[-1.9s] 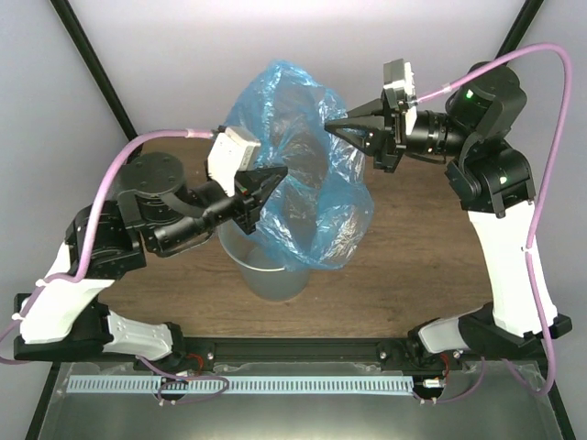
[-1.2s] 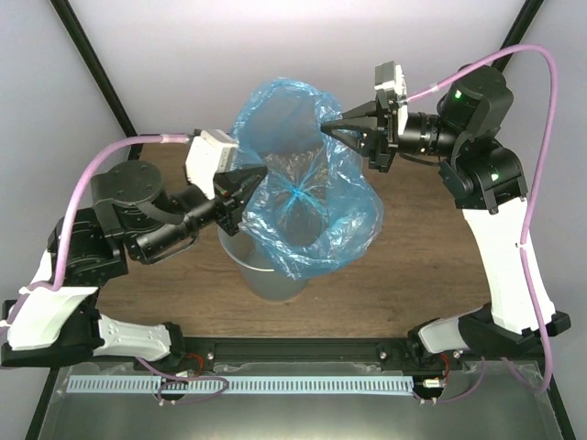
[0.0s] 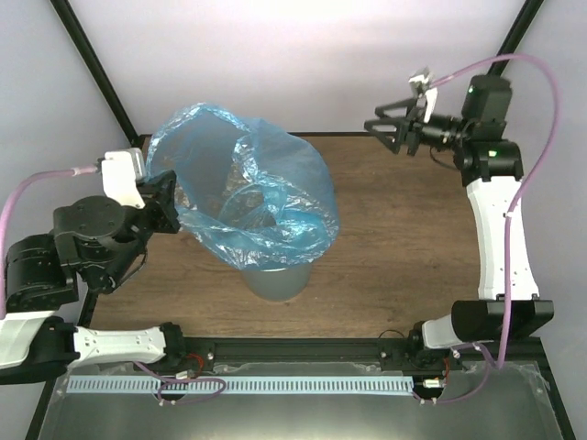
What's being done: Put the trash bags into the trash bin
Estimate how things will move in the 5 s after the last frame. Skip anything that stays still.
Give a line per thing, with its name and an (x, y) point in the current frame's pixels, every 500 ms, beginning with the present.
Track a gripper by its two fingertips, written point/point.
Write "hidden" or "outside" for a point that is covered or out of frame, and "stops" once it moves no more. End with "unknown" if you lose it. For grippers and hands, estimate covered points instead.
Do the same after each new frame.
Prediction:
blue plastic trash bag: (248, 189) (246, 192) (240, 211) (248, 206) (253, 200) (257, 203) (259, 200) (257, 197) (256, 196) (255, 207) (265, 209)
robot's left gripper: (176, 173)/(176, 173) (184, 166)/(184, 166) (182, 160)/(182, 160) (199, 149)/(200, 149) (220, 142)/(220, 142) (222, 138)/(222, 138) (230, 141)/(230, 141) (232, 136)/(232, 136) (238, 136)/(238, 136) (230, 169)/(230, 169) (260, 167)/(260, 167)
robot's right gripper: (366, 125)/(377, 112) (303, 220)/(304, 207) (271, 245)/(273, 231) (315, 199)/(322, 179) (286, 139)/(296, 128) (268, 206)/(270, 190) (301, 192)/(311, 171) (320, 264)/(317, 245) (291, 266)/(290, 251) (281, 230)/(286, 213) (306, 259)/(305, 230)

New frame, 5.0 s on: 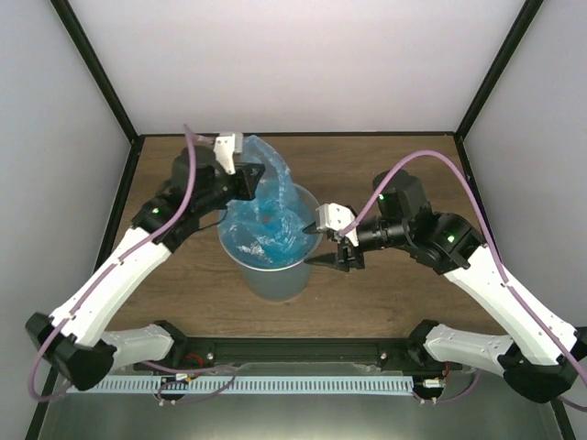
blue plastic trash bag: (266, 209) (274, 214) (271, 222) (265, 221) (262, 218) (263, 217) (268, 217) (271, 229) stops
robot's left gripper: (263, 167)/(263, 167) (276, 166)/(276, 166) (259, 181)/(259, 181) (236, 166)/(237, 166) (233, 162)/(233, 162) (235, 159)/(236, 159) (236, 175)/(236, 175) (221, 209)/(221, 209) (214, 215)/(215, 215) (209, 218)/(210, 219) (210, 218)/(210, 218)
robot's right gripper: (306, 260)/(305, 232) (310, 236)/(312, 220) (309, 261)/(312, 232) (310, 257)/(314, 227) (300, 262)/(301, 235) (293, 249)/(294, 235) (303, 222)/(303, 221) (332, 235)/(332, 235) (344, 225)/(344, 225) (355, 236)/(355, 235) (354, 209)/(366, 185)

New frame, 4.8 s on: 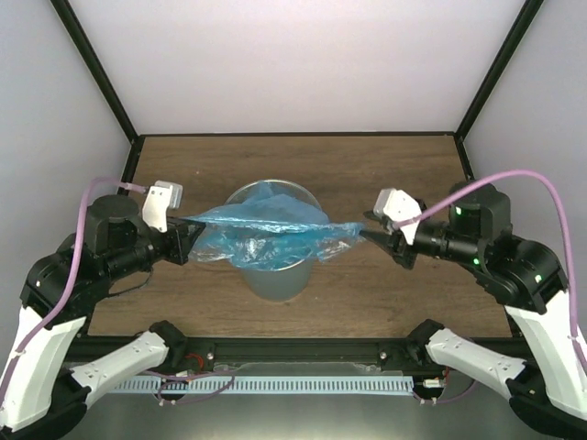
blue plastic trash bag: (271, 231) (278, 222) (278, 222) (278, 221) (278, 221) (278, 222) (278, 233) (276, 246) stops
robot's left gripper: (205, 223)/(205, 223) (218, 208)/(219, 208) (220, 205)/(220, 205) (222, 204)/(222, 204) (222, 204)/(222, 204) (220, 206)/(220, 206) (214, 248)/(214, 248) (213, 260)/(218, 260) (190, 248)/(215, 251) (195, 204)/(222, 220) (226, 193)/(249, 219)
robot's right gripper: (358, 230)/(365, 214) (357, 221)/(365, 187) (314, 267)/(310, 243) (298, 269)/(295, 244) (296, 261)/(294, 242) (295, 253)/(295, 253) (314, 284)/(314, 284) (315, 297)/(315, 296) (329, 305)/(323, 276) (341, 255)/(344, 223) (339, 223)/(360, 189)

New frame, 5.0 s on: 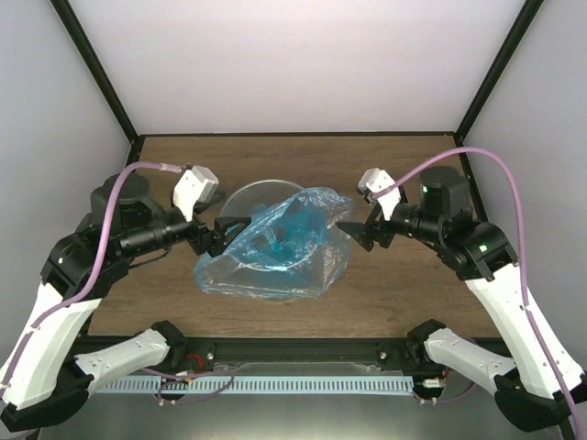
blue plastic trash bag: (278, 247) (279, 245) (279, 245) (279, 246) (280, 244) (279, 240) (276, 228) (275, 224) (277, 228) (280, 232) (281, 233)
robot's left gripper: (227, 194)/(250, 220) (261, 211)/(283, 240) (231, 196)/(253, 216) (251, 207)/(277, 240) (249, 207)/(275, 235) (241, 202)/(250, 210) (232, 172)/(232, 172) (230, 158)/(230, 158) (220, 177)/(220, 177) (216, 199)/(216, 200) (211, 223)/(215, 223)
robot's right gripper: (339, 223)/(359, 190) (329, 211)/(336, 197) (331, 208)/(334, 200) (330, 208)/(334, 200) (331, 208)/(333, 205) (331, 209)/(332, 207) (319, 199)/(320, 199) (329, 177)/(329, 177) (320, 191)/(321, 190) (320, 215)/(321, 214) (330, 224)/(337, 216)

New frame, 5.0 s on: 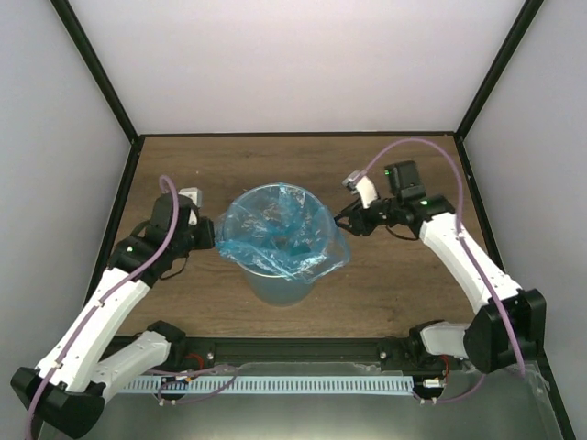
blue plastic trash bag: (281, 233) (279, 233) (280, 233) (298, 219) (308, 193) (305, 193) (305, 193) (305, 193) (305, 194) (310, 199) (311, 202)
translucent round trash bin: (277, 243) (277, 243) (278, 243) (291, 233) (308, 208) stops
robot's left gripper: (205, 224)/(212, 224) (200, 238)/(204, 239) (239, 270)/(239, 270) (280, 268)/(280, 268) (296, 251)/(298, 253) (254, 235)/(275, 251) (261, 219)/(284, 236) (257, 222)/(281, 240) (253, 223)/(278, 240) (245, 223)/(272, 238) (234, 227)/(265, 231)
robot's right gripper: (334, 221)/(342, 214) (365, 210)/(377, 195) (361, 220)/(371, 205) (361, 210)/(371, 195) (367, 202)/(381, 183) (334, 219)/(341, 194) (327, 216)/(333, 197) (326, 212)/(331, 198) (327, 208)/(327, 208) (332, 255)/(332, 254) (331, 266)/(332, 258)

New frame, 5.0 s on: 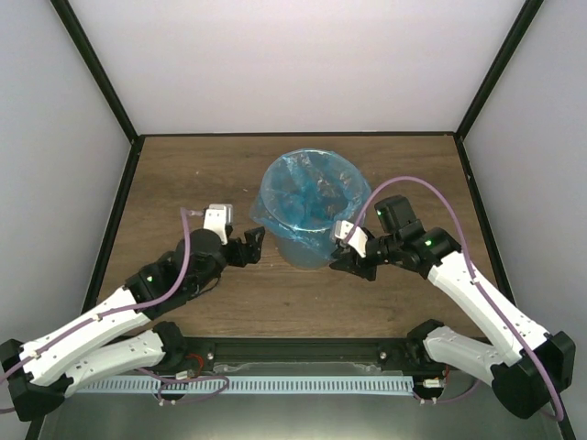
blue plastic trash bag: (311, 202) (311, 203) (314, 203) (319, 200) (320, 199) (317, 202) (318, 203) (319, 203) (318, 205) (308, 221) (293, 247)
translucent round trash bin: (308, 208) (308, 208) (310, 208) (317, 204) (317, 204) (317, 204) (317, 204) (317, 204) (316, 206) (307, 222) (293, 245)
robot's left gripper: (233, 227)/(265, 230) (229, 224)/(252, 212) (249, 221)/(267, 209) (267, 218)/(275, 212) (273, 213)/(273, 213) (265, 227)/(266, 227) (264, 239)/(270, 237) (240, 232)/(267, 228) (244, 198)/(269, 203) (273, 194)/(292, 201) (287, 233)/(287, 233)
robot's right gripper: (331, 267)/(332, 257) (357, 227)/(363, 206) (391, 188)/(406, 181) (370, 196)/(379, 193) (371, 196)/(371, 195) (368, 215)/(368, 215) (368, 217)/(368, 217) (392, 188)/(402, 189) (355, 176)/(362, 176) (321, 210)/(322, 205) (326, 217)/(329, 211)

